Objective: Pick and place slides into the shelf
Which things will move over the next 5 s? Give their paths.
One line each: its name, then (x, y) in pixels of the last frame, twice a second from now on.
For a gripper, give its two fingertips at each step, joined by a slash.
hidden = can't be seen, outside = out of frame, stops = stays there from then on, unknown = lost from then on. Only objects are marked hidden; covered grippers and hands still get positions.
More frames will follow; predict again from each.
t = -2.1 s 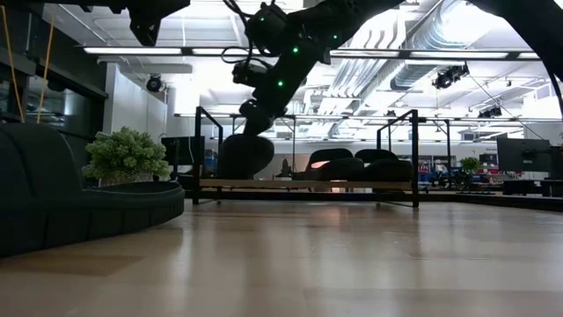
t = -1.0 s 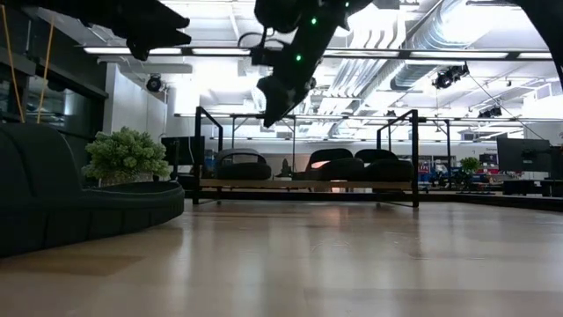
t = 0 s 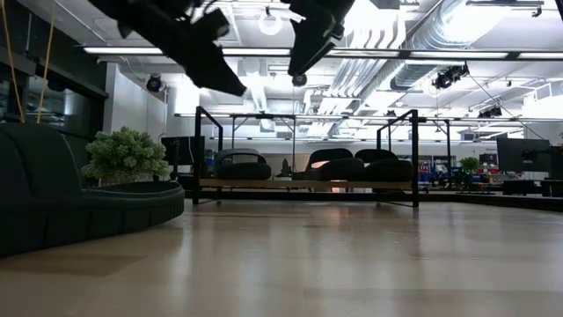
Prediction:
slide sandal with grey strap: (243, 165) (243, 165) (243, 165) (243, 165) (241, 165) (231, 164) (223, 164) (218, 164) (213, 164) (208, 164) (196, 164)
wooden shelf with black metal frame: (305, 167) (305, 167) (305, 167) (305, 167) (305, 167) (299, 167) (290, 167) (287, 167) (285, 167) (283, 167) (270, 167)
black slide sandal: (333, 166) (333, 166) (333, 166) (333, 166) (333, 166) (328, 165) (320, 165) (318, 165) (316, 165) (314, 165) (303, 165)
black slide sandal: (382, 166) (382, 166) (382, 166) (382, 166) (381, 166) (376, 166) (368, 166) (366, 166) (364, 166) (362, 166) (350, 166)
robot's left gripper: (239, 92)/(242, 89) (254, 103)/(256, 104) (260, 127)/(262, 129) (269, 133)/(272, 134) (261, 150)/(264, 154) (248, 155)/(251, 160) (234, 152)/(236, 156) (229, 143)/(231, 146) (240, 141)/(242, 142) (238, 163)/(239, 165) (222, 167)/(224, 170)
robot's right gripper: (291, 75)/(298, 74) (305, 75)/(311, 73) (305, 66)/(310, 65) (305, 65)/(310, 64) (306, 64)/(311, 63) (307, 64)/(311, 63) stops

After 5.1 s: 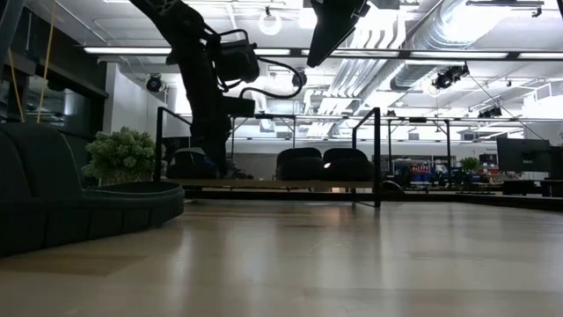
robot's left gripper: (219, 167)/(221, 171) (211, 156)/(213, 160) (222, 143)/(224, 146) (211, 98)/(213, 99) (199, 54)/(198, 54) (177, 17)/(175, 15) outside outside outside outside outside
robot's right gripper: (310, 66)/(315, 65) (310, 66)/(315, 65) (311, 67)/(316, 64) (319, 63)/(324, 59) (325, 43)/(330, 43) (322, 49)/(327, 48) (289, 42)/(289, 53) (284, 101)/(288, 111) (270, 69)/(275, 87) stops

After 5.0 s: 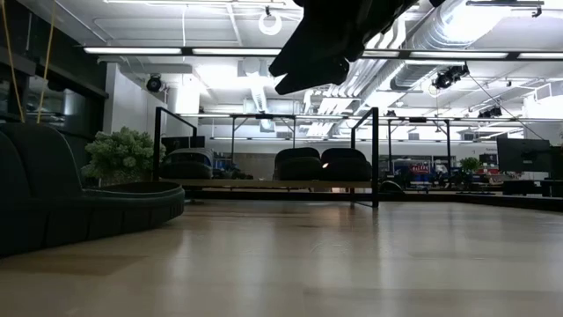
robot's left gripper: outside (40, 30)/outside outside outside outside outside outside outside outside outside outside
robot's right gripper: (271, 73)/(277, 90) (274, 77)/(279, 93) (275, 79)/(280, 95) (279, 83)/(283, 98) (280, 84)/(284, 99) (281, 85)/(285, 100) (282, 92)/(286, 106) stops

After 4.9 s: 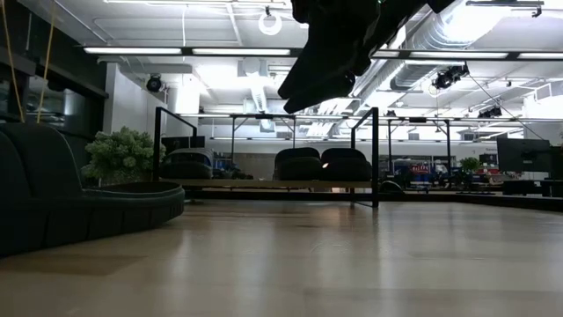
slide sandal with grey strap: (72, 195) (76, 195) (80, 195) (83, 195) (85, 195) (88, 194) (91, 195) (91, 199) (91, 195) (92, 177) (92, 159)
robot's left gripper: outside (4, 151)/outside (27, 138)/outside (39, 135)/outside (52, 155)/(3, 186) (77, 137)/(42, 165) (103, 159)/(81, 186) (101, 166)/(80, 194) (108, 146)/(92, 172) (99, 158)/(98, 160) (99, 157)/(97, 159)

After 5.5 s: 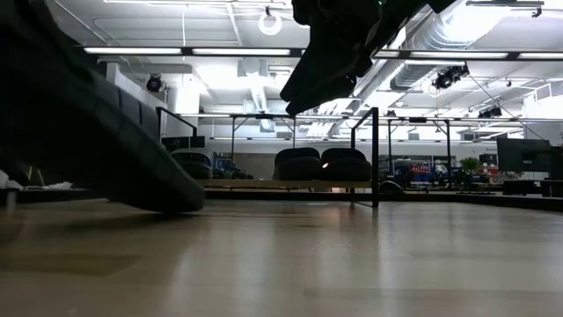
slide sandal with grey strap: (92, 141) (129, 117) (165, 92) (199, 69) (208, 67) (217, 64) (236, 76) (242, 104) (241, 123) (240, 138) (240, 152)
robot's left gripper: (113, 89)/(113, 90) (156, 92)/(156, 94) (194, 67)/(194, 68) (215, 39)/(215, 41) (208, 23)/(208, 24) (211, 35)/(211, 36) (234, 47)/(234, 48) (235, 82)/(236, 83) (241, 100)/(241, 101) (235, 123)/(235, 124) (244, 133)/(244, 134)
robot's right gripper: (283, 98)/(288, 111) (281, 97)/(291, 107) (311, 81)/(323, 84) (322, 95)/(332, 93) (327, 117)/(336, 114) (322, 115)/(331, 114) (326, 119)/(334, 116) stops

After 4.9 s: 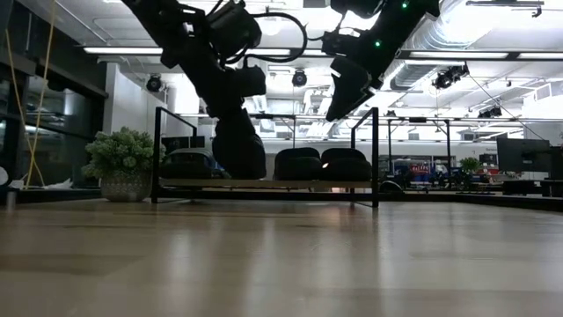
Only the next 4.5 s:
slide sandal with grey strap: (239, 151) (242, 156) (245, 161) stops
robot's left gripper: (241, 130)/(241, 131) (244, 137)/(244, 138) (245, 143)/(246, 144) (244, 139)/(250, 149) (239, 123)/(247, 134) (241, 108)/(248, 109) (246, 88)/(252, 84) (233, 9)/outside outside outside
robot's right gripper: (327, 120)/(335, 118) (327, 120)/(335, 118) (327, 120)/(335, 118) (327, 120)/(335, 119) (327, 120)/(335, 118) (321, 116)/(329, 116) (309, 96)/(316, 101) (289, 34)/(290, 49) outside outside

